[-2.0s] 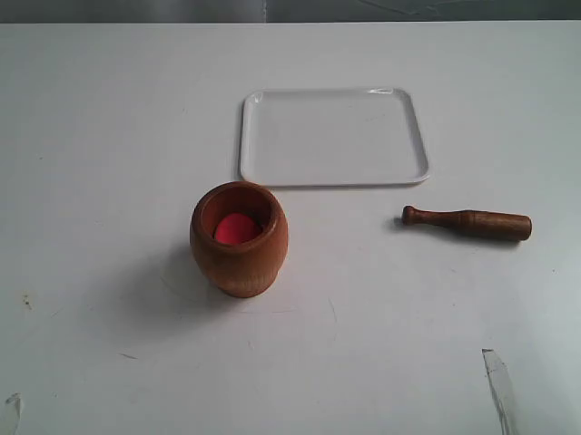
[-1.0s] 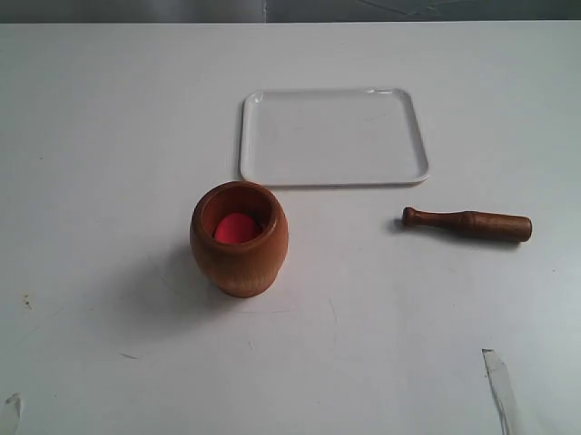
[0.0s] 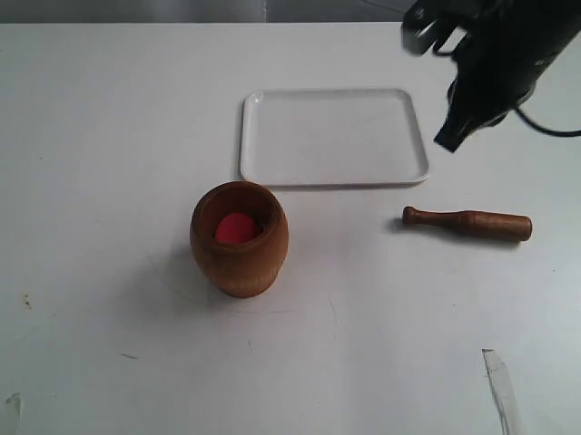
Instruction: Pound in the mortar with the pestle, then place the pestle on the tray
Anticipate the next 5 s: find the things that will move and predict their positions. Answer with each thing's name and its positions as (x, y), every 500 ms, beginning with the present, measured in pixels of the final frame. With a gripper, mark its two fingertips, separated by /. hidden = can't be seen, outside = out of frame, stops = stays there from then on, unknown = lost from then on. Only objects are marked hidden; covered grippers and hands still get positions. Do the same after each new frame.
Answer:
wooden pestle: (468, 224) (468, 224) (468, 224) (461, 207) (422, 120) (340, 86) (252, 140) (224, 169) (231, 183) (225, 184) (217, 182)
robot's right gripper: (454, 131)/(454, 131) (418, 205)/(427, 179) (435, 241)/(441, 203) (427, 235)/(430, 207) (378, 79)/(389, 65) (290, 26)/(306, 13) (202, 120)/(216, 103) (176, 140)/(190, 123) (204, 153)/(218, 137) (197, 130)/(212, 115) (188, 162)/(202, 149)

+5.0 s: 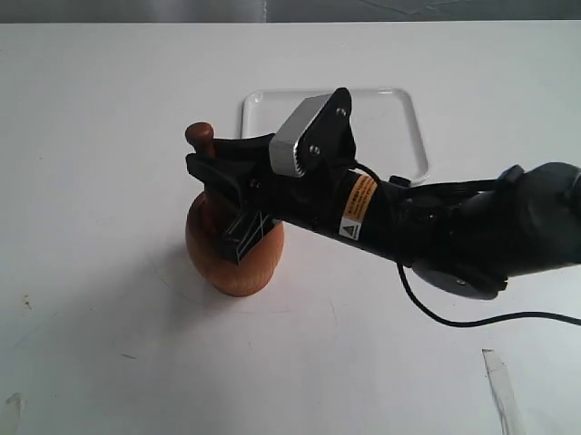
wooden pestle: (217, 182) (218, 84) (221, 190) (209, 120) (209, 122) (215, 174) (241, 72) (355, 21) (381, 57) (362, 123) (361, 152)
robot's right gripper: (188, 162)/(202, 149) (178, 41)/(199, 19) (189, 175)/(203, 159) (172, 136)/(187, 118) (169, 75)/(187, 53) (189, 170)/(202, 155) (182, 46)/(201, 23) outside (329, 45)/(342, 34) (333, 135)/(337, 124) (320, 128)/(336, 102)

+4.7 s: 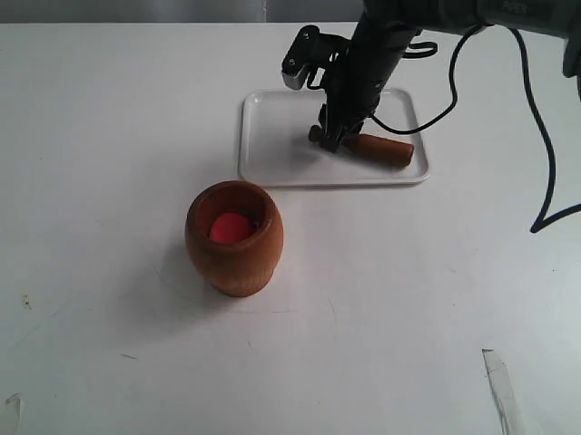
wooden pestle: (362, 146) (360, 155) (358, 165) stops
robot's right gripper: (328, 146)/(336, 127) (326, 68)/(332, 61) (412, 2)/(412, 2) outside (550, 4)/(550, 4) outside outside outside outside outside outside

